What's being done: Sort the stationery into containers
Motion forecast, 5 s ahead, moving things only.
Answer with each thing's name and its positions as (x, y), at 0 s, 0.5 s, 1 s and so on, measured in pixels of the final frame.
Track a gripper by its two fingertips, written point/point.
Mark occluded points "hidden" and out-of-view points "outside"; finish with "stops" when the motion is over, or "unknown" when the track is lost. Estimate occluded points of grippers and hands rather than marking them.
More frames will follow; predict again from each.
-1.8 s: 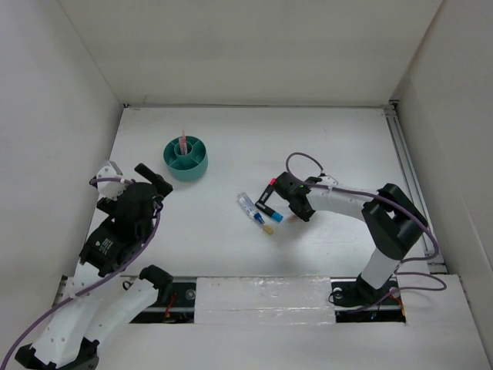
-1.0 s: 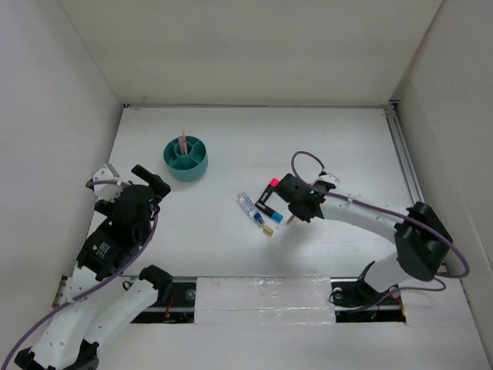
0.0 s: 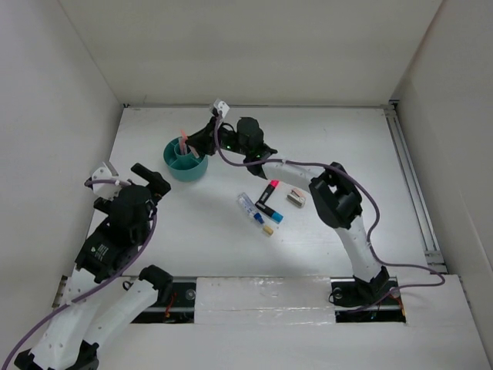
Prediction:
thin pink pen: (190, 143) (181, 135) (177, 131) (179, 135) (181, 139) (182, 142) (183, 145) stops
robot's right gripper: (186, 141)/(187, 139) (174, 126)/(175, 124) (174, 127)/(175, 126) (176, 132)/(176, 131) (177, 134)/(178, 133) (179, 139)/(179, 138) (182, 146)/(183, 144) (185, 144)/(191, 129) (245, 130)/(269, 134) (270, 170)/(292, 181) (263, 184)/(282, 193)

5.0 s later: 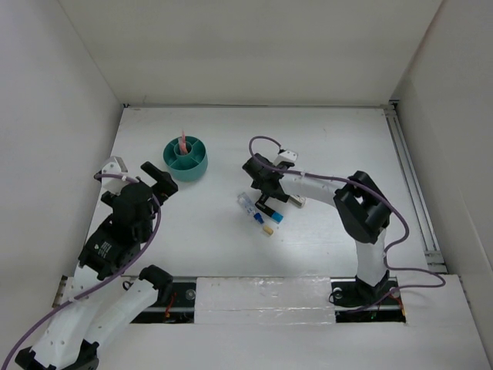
pink-capped black highlighter: (268, 191) (270, 192) (270, 188) (242, 165) (221, 199) (213, 191) (205, 195) (199, 198) (198, 194) (196, 176) hidden
robot's left gripper: (140, 191)/(167, 173) (139, 191)/(166, 173) (139, 191)/(166, 173) (166, 184)/(195, 175) (167, 184)/(196, 175) (181, 186)/(208, 180) (188, 184)/(204, 180) (194, 182)/(197, 182) (193, 180)/(196, 180) (190, 173)/(193, 171) (183, 114)/(186, 111)
robot's right gripper: (263, 185)/(282, 193) (269, 188)/(278, 192) (270, 185)/(276, 187) (245, 162)/(252, 164) (219, 197)/(225, 193) (205, 190)/(211, 184) (196, 198)/(200, 191) (191, 200)/(195, 194) (185, 207)/(199, 188) (218, 201)/(235, 184) (234, 197)/(254, 182)

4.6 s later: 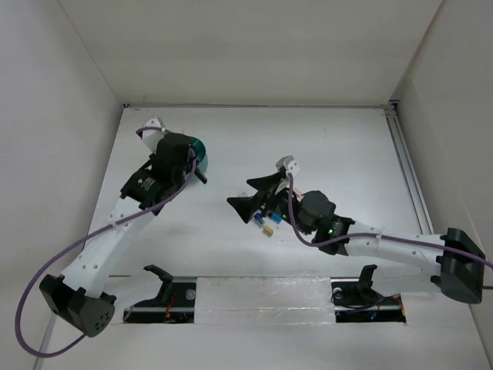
pink-capped black highlighter: (196, 170) hidden hidden hidden hidden hidden hidden hidden hidden (191, 148) (191, 148)
robot's left gripper: (185, 156)/(188, 154) (191, 99)/(194, 97) (181, 93)/(183, 91) (171, 98)/(173, 96) (177, 116)/(179, 114) (177, 120)/(180, 118) (178, 124)/(185, 118) (175, 127)/(190, 116) (168, 119)/(188, 103) (148, 122)/(173, 99) (163, 156)/(190, 138)
robot's right gripper: (228, 197)/(246, 180) (236, 198)/(255, 183) (236, 209)/(253, 194) (235, 213)/(252, 197) (237, 216)/(254, 200) (238, 216)/(255, 200) (239, 216)/(255, 199) (239, 214)/(257, 199) (239, 206)/(262, 198) (260, 195)/(282, 193) (270, 203)/(290, 201)

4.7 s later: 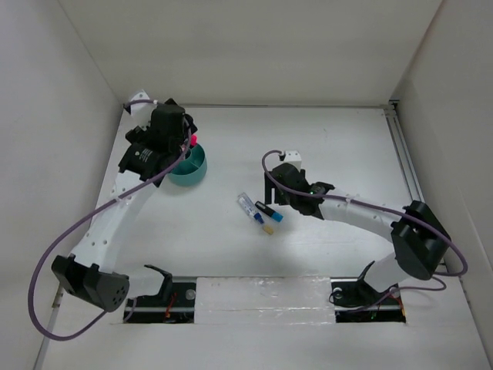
blue-capped black highlighter: (269, 211) (271, 210) (273, 209) (273, 207) (273, 204) (273, 202) (274, 201) (273, 199) (259, 168) (232, 162) (233, 170)
robot's left gripper: (156, 142)/(182, 123) (159, 154)/(187, 137) (157, 171)/(186, 158) (157, 170)/(186, 157) (157, 171)/(186, 158) (157, 171)/(185, 158) (156, 171)/(185, 158) (157, 170)/(186, 157) (191, 165)/(217, 164) (218, 171)/(236, 180) (216, 170)/(235, 180)
robot's right gripper: (267, 194)/(289, 192) (271, 207)/(290, 205) (272, 212)/(289, 209) (272, 209)/(292, 209) (259, 192)/(276, 201) (271, 192)/(286, 203) (279, 198)/(284, 202) (276, 194)/(282, 197) (268, 152)/(275, 155) (222, 157)/(228, 157) (223, 157)/(229, 156)

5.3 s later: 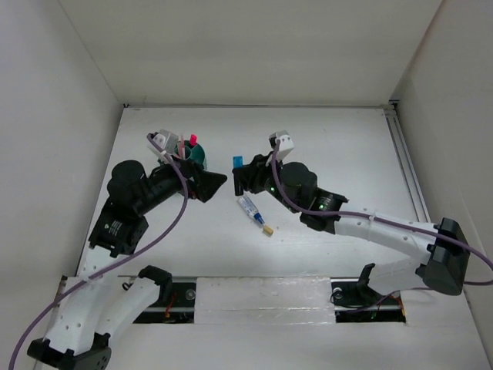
blue-capped black highlighter: (238, 176) (233, 187) (228, 187) (224, 186) (220, 179) (207, 155) hidden hidden hidden hidden hidden
robot's left gripper: (203, 164)/(226, 175) (209, 163)/(230, 166) (215, 165)/(231, 170) (221, 168)/(228, 170) (223, 168)/(226, 168) (205, 143)/(208, 143) (187, 97)/(190, 95) (179, 103)/(182, 101) (181, 111)/(184, 110) (183, 121)/(186, 119) (182, 123)/(185, 122)
robot's right gripper: (234, 168)/(240, 166) (228, 180)/(233, 176) (221, 181)/(226, 176) (217, 180)/(223, 175) (217, 180)/(223, 175) (223, 184)/(244, 168) (243, 189)/(263, 174) (247, 199)/(266, 182) (248, 199)/(266, 183) (254, 200)/(272, 183) (256, 201)/(273, 184)

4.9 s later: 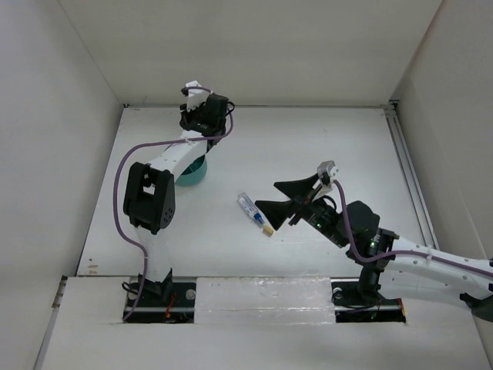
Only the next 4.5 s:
robot's left gripper: (182, 123)/(185, 121) (181, 125)/(186, 123) (177, 129)/(189, 122) (168, 93)/(196, 78) (170, 106)/(204, 90) (179, 139)/(212, 129) (162, 162)/(195, 152) (165, 164)/(197, 154) (187, 164)/(218, 162) (209, 168)/(236, 178)
robot's right gripper: (256, 200)/(273, 183) (256, 201)/(274, 185) (258, 200)/(276, 183) (251, 193)/(275, 184) (255, 191)/(279, 187) (251, 213)/(271, 208) (246, 214)/(256, 211) (248, 215)/(257, 212) (259, 206)/(268, 202) (254, 212)/(262, 206)

